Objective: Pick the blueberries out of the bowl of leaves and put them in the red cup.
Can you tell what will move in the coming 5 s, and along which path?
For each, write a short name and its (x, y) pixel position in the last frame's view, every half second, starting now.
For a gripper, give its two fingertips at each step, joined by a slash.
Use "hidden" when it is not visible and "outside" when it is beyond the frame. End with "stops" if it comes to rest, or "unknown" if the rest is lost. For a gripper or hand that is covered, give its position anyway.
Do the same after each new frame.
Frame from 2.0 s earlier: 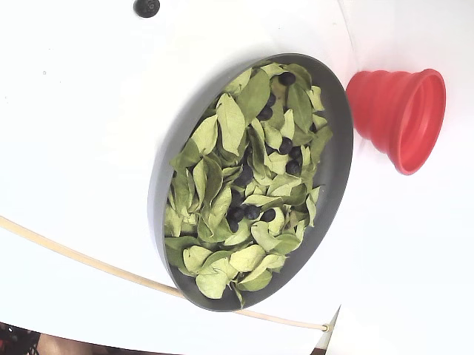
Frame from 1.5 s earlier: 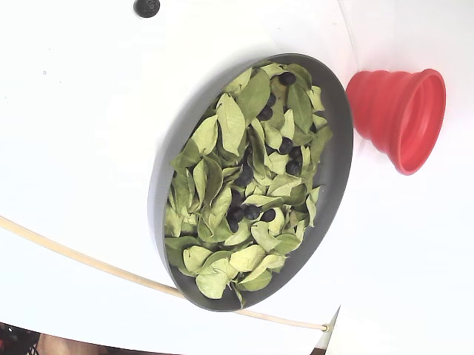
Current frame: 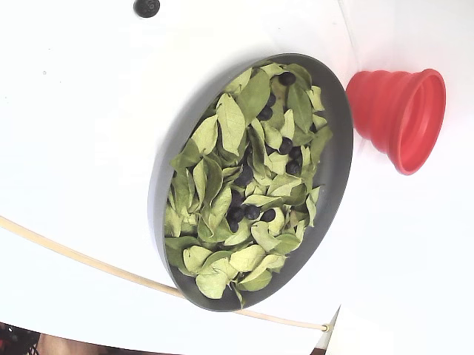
gripper: outside outside outside outside outside outside outside (379, 342)/(379, 335) (359, 325)/(358, 318) (342, 308)/(339, 301) (325, 292)/(321, 285)

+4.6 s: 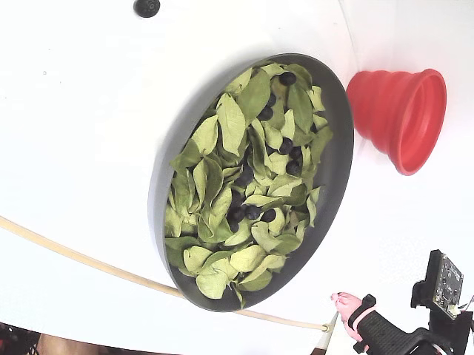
gripper: (339, 305)/(337, 299) (324, 289)/(321, 283) (297, 276)/(293, 269) (281, 266)/(276, 259) (267, 256)/(262, 249) (257, 244)/(252, 237) (247, 238)/(242, 231) (242, 234)/(236, 227) (239, 229)/(233, 223) (233, 229)/(229, 225) (232, 229)/(230, 226)

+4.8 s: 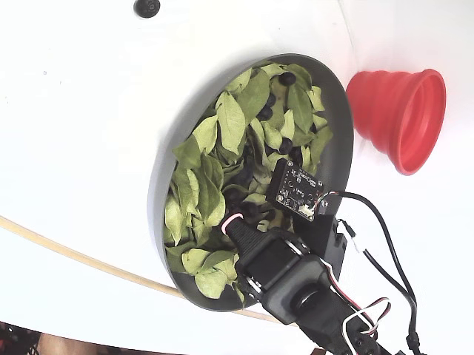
gripper: (231, 229)/(228, 226) (233, 233)/(231, 231) (254, 235)/(251, 233) (278, 237)/(276, 234) (289, 244)/(287, 242) (339, 228)/(338, 226) (374, 214)/(373, 211) (396, 199)/(395, 196) (421, 184)/(421, 181) (430, 174)/(429, 171) (435, 166)/(434, 155)

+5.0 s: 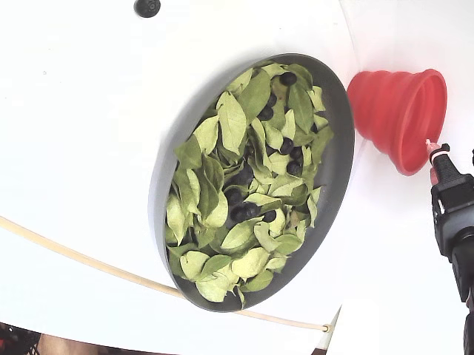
gripper: (435, 166)/(434, 155) (428, 166)/(426, 154) (433, 171)/(431, 161) (416, 176)/(414, 167) (391, 188)/(389, 179) (365, 199)/(361, 190) (328, 214)/(323, 207) (301, 225)/(295, 218) (288, 225)/(281, 219) (267, 226)/(260, 220) (256, 220)/(249, 213)

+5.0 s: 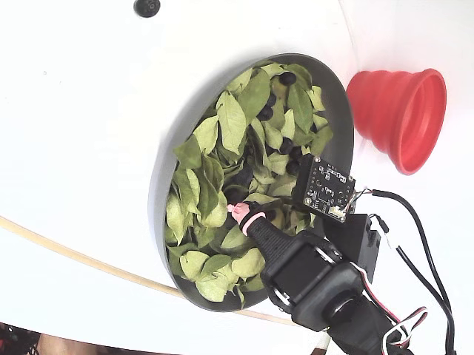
gripper: (256, 220)/(249, 213) (253, 211)/(246, 204) (250, 203)/(243, 196) (242, 202)/(235, 196) (237, 198)/(231, 193) (237, 198)/(233, 195) (248, 198)/(244, 196) (272, 203)/(269, 200) (305, 212)/(302, 209) (338, 212)/(336, 209) (381, 201)/(379, 198)

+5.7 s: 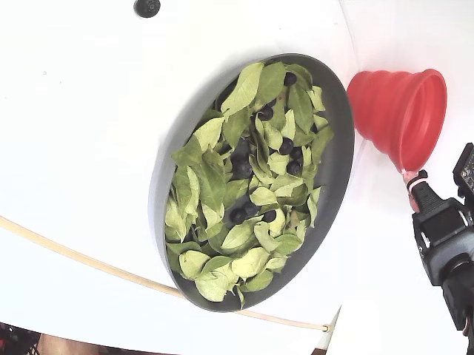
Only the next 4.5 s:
gripper: (412, 186)/(411, 183) (424, 172)/(424, 168) (435, 162)/(434, 158) (430, 162)/(429, 153) (422, 166)/(420, 157) (409, 163)/(408, 155) (386, 166)/(384, 158) (370, 172)/(367, 165) (332, 182)/(328, 175) (310, 192)/(306, 185)

